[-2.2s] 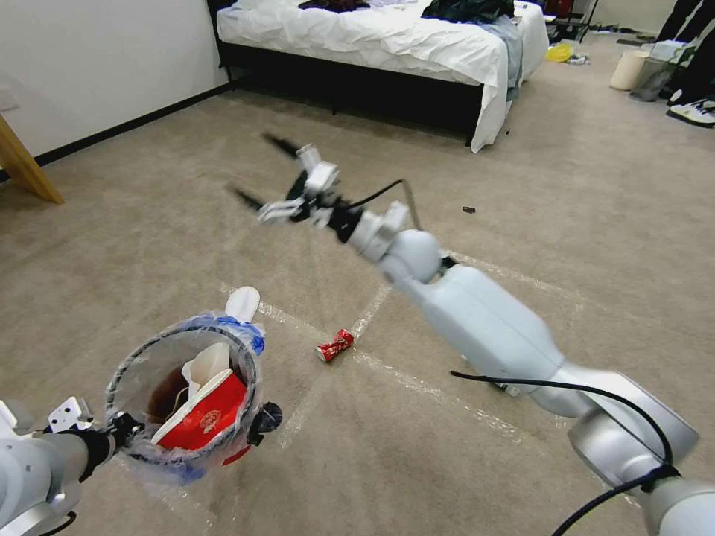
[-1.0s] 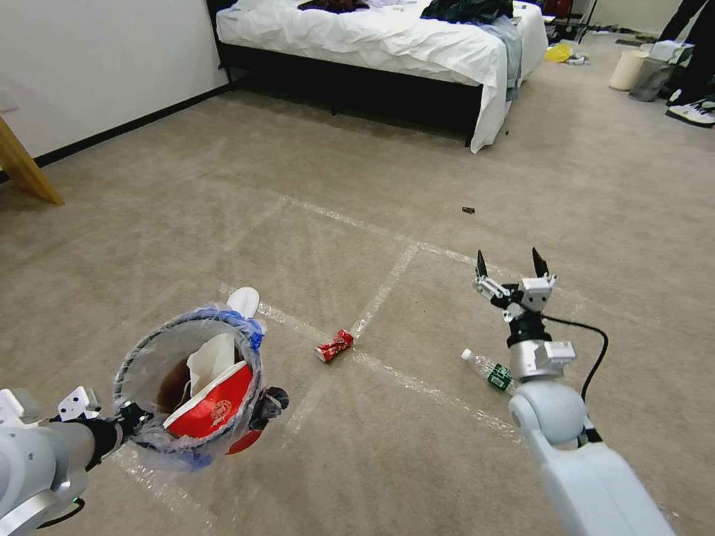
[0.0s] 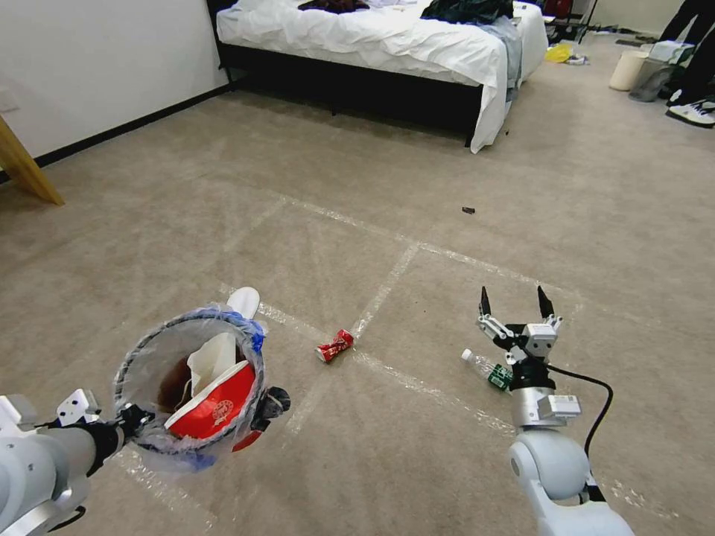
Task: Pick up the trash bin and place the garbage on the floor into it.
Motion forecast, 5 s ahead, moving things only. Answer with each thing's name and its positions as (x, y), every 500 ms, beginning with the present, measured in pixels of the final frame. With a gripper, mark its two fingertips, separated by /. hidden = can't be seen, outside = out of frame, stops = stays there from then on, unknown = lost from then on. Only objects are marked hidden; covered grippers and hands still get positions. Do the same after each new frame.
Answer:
plastic-lined trash bin: (192, 386) (192, 387) (192, 388) (191, 389) (190, 390) (189, 389) (190, 382) (190, 377) (190, 373) (188, 371) (185, 369)
crushed red soda can: (335, 346) (335, 346) (335, 346) (335, 347) (335, 350) (335, 362) (334, 375) (334, 390) (333, 406) stops
robot's left gripper: (152, 416)/(153, 416) (152, 417)/(152, 417) (152, 416)/(152, 416) (149, 420)/(149, 420) (149, 420)/(149, 420) (148, 417)/(148, 417) (149, 412)/(149, 412) (151, 409)/(151, 408) (151, 404)/(151, 403) stops
robot's right gripper: (542, 290)/(486, 289) (528, 298)/(473, 300) (526, 302)/(471, 305) (513, 303)/(460, 307) (509, 304)/(456, 308) (504, 304)/(452, 308) (496, 301)/(445, 306) (485, 298)/(436, 303) (482, 293)/(433, 298) (469, 289)/(420, 297) (464, 246)/(417, 267)

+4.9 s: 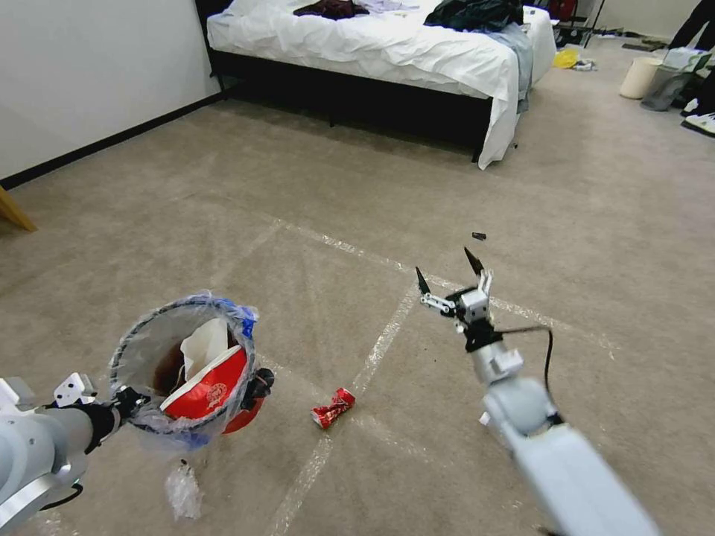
robot's right gripper: (471, 266)/(422, 279) (404, 217)/(378, 260) (330, 278)/(337, 325) (321, 336)/(342, 375) (323, 359)/(346, 396) (328, 371)/(352, 407) (326, 372)/(350, 406) (322, 375)/(348, 407) (328, 383)/(353, 416) (328, 386)/(351, 420) (324, 388)/(342, 425)

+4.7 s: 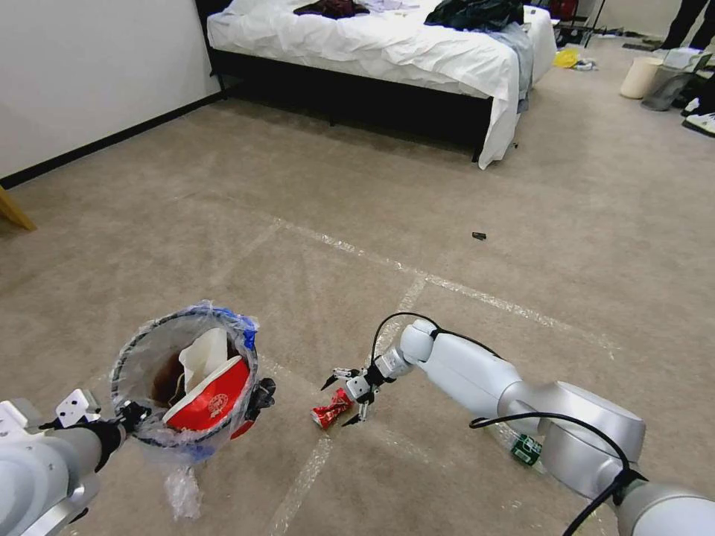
plastic-lined trash bin: (189, 381) (191, 381) (194, 382) (199, 383) (204, 383) (207, 383) (210, 380) (213, 377) (216, 376) stops
robot's left gripper: (149, 411)/(149, 411) (152, 412)/(152, 411) (155, 412)/(156, 412) (161, 412)/(161, 412) (165, 411)/(166, 411) (167, 410)/(167, 410) (170, 408)/(170, 408) (174, 404)/(174, 404) (176, 402)/(176, 402) stops
robot's right gripper: (325, 386)/(345, 423) (324, 390)/(342, 428) (329, 400)/(345, 438) (338, 397)/(350, 436) (343, 379)/(352, 417) (341, 371)/(349, 409) (334, 372)/(341, 409) (331, 379)/(337, 416) (330, 389)/(336, 426) (334, 391)/(340, 428) (337, 392)/(341, 429)

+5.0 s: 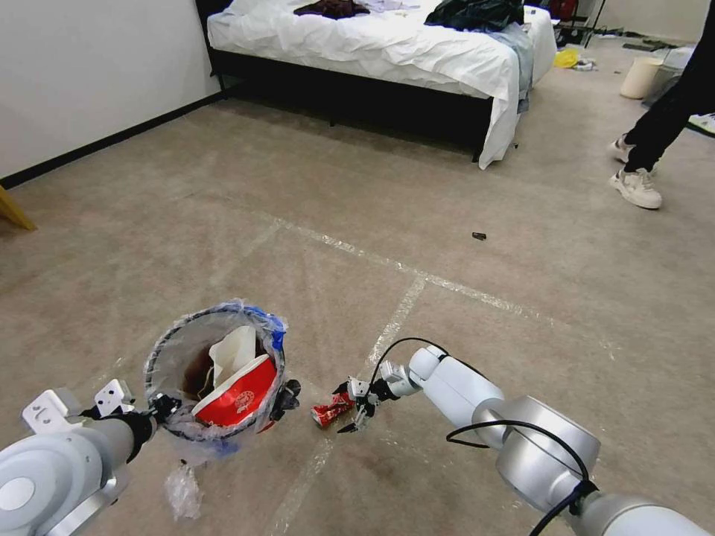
crushed red soda can: (333, 409) (335, 408) (337, 408) (339, 405) (340, 403) (329, 381) (316, 329) (301, 248) (262, 201) (217, 256) (200, 320)
robot's right gripper: (337, 392)/(341, 429) (340, 392)/(343, 428) (344, 393)/(344, 413) (349, 402)/(349, 403) (351, 400)/(351, 400) (331, 374)/(331, 374) (326, 333)/(326, 333) (324, 241)/(324, 241) (282, 200)/(282, 200) (237, 265)/(237, 266) (227, 320)/(227, 320)

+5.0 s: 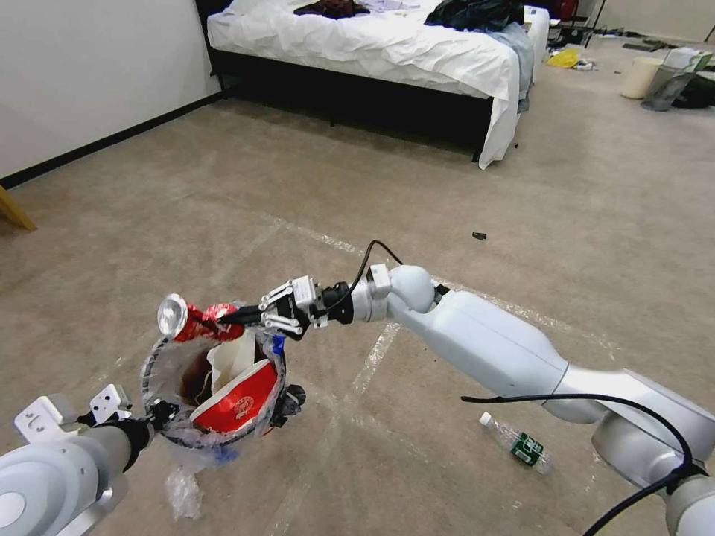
plastic-lined trash bin: (217, 383) (219, 383) (219, 383) (218, 384) (218, 384) (218, 389) (217, 387) (206, 398) (207, 399) (211, 395) (215, 394)
crushed red soda can: (200, 320) (189, 346) (198, 360) (214, 389) (230, 418) (231, 421) (228, 420) (219, 431) (220, 433) (225, 428) (229, 427)
robot's left gripper: (177, 408)/(177, 408) (180, 408)/(180, 407) (180, 408)/(180, 408) (177, 408)/(178, 408) (177, 410)/(177, 410) (178, 415)/(179, 415) (176, 414)/(176, 414) (163, 425)/(163, 425) (164, 425)/(164, 425) (170, 421)/(170, 421) (176, 421)/(176, 420)
robot's right gripper: (227, 320)/(227, 320) (213, 343)/(213, 344) (221, 353)/(222, 358) (227, 330)/(233, 368) (228, 282)/(231, 343) (257, 214)/(244, 271) (399, 136)/(363, 169) (471, 161)/(424, 181) (498, 203)/(447, 218) (519, 219)/(466, 232) (543, 250)/(486, 260)

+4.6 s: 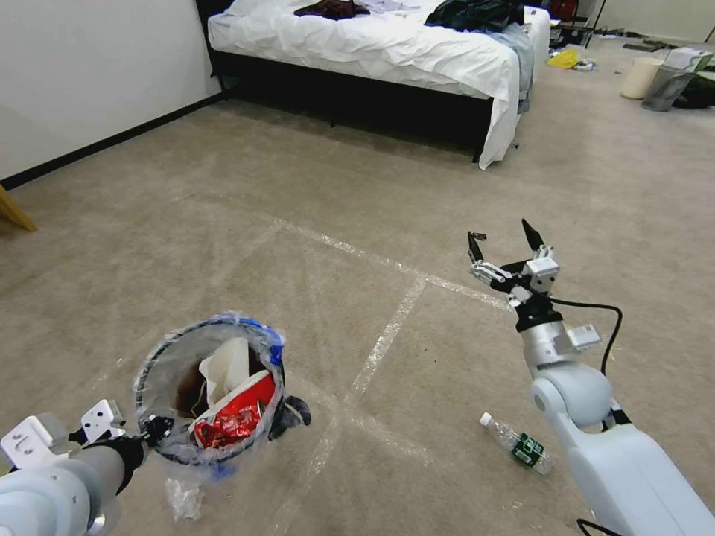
robot's right gripper: (526, 223)/(472, 234) (545, 256)/(487, 265) (555, 258)/(495, 267) (563, 258)/(502, 267) (568, 262)/(506, 269) (564, 269)/(503, 273) (554, 275)/(494, 280) (549, 275)/(491, 282) (542, 276)/(484, 284) (538, 275)/(481, 284) (536, 272)/(480, 281)

